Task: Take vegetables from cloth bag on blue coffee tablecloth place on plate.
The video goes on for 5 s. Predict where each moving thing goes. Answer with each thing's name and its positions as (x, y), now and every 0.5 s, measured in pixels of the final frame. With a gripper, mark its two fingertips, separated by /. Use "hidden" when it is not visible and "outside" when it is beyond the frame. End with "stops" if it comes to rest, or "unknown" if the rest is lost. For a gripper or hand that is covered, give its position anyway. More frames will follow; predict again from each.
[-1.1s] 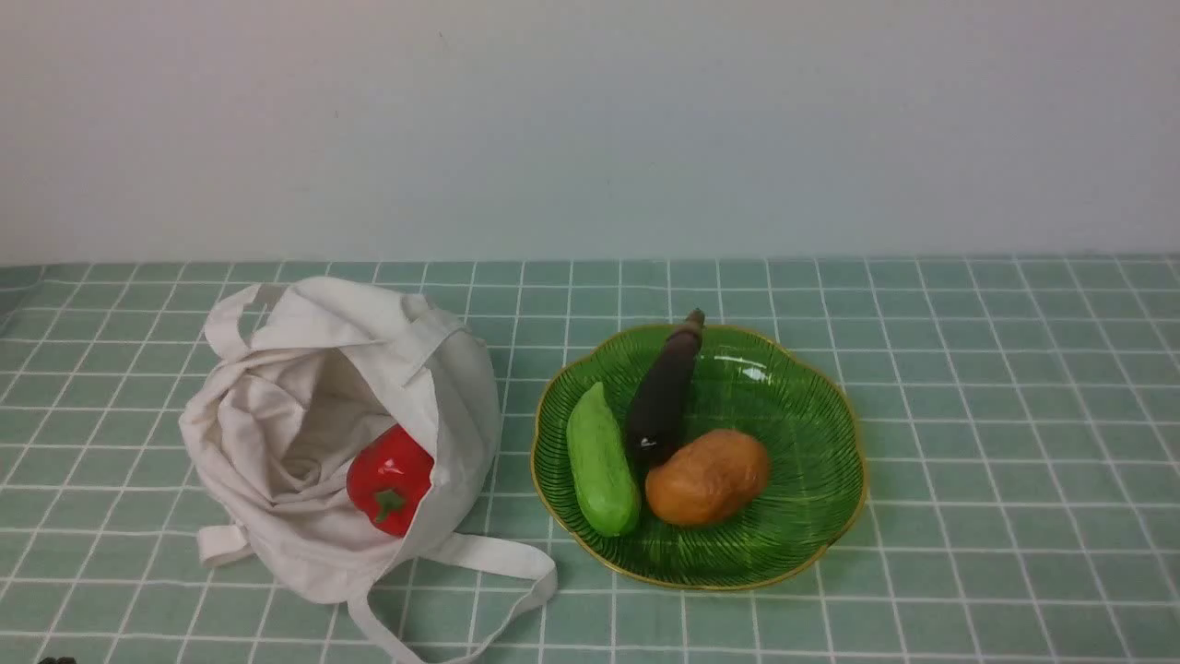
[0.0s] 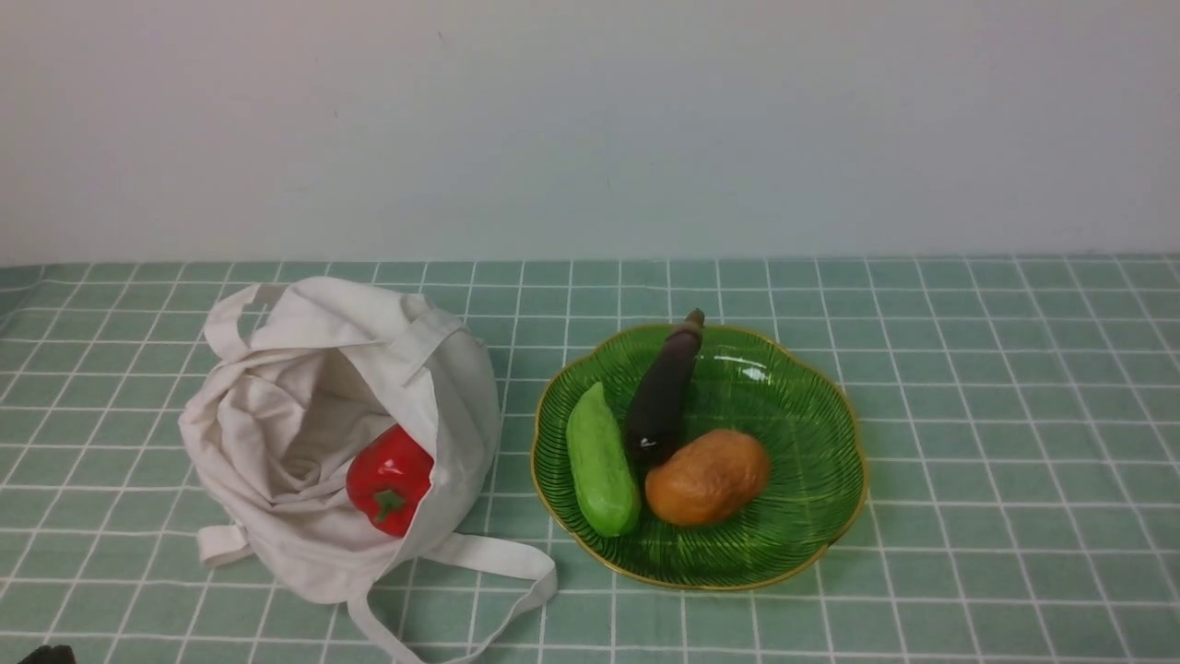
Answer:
red bell pepper: (396, 480) (396, 480) (396, 480) (396, 480) (395, 476) (394, 472) (407, 466) (478, 451) (549, 437) (653, 439) (776, 468)
robot's left gripper: outside outside (165, 542)/(165, 542) (296, 502)/(300, 502) (340, 517)/(398, 514) (376, 509)/(411, 506) (374, 500)/(376, 500) (280, 519)/(283, 519) (335, 488)/(338, 488) (666, 491)/(669, 492) (730, 514)/(743, 521)

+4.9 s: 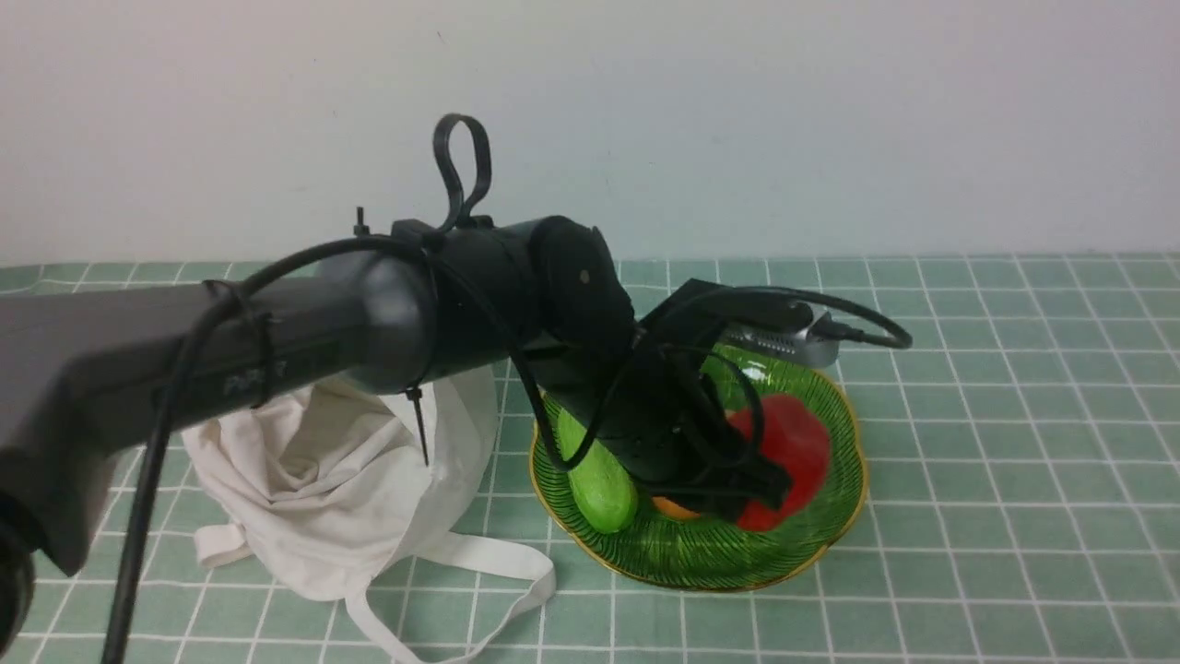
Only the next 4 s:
red bell pepper: (774, 461) (782, 496) stops
robot's left gripper: (732, 505)/(738, 508) (713, 479)/(772, 505) (573, 218)/(573, 218) (238, 328)/(238, 328) (129, 490)/(129, 490) (69, 595)/(69, 595) outside stops

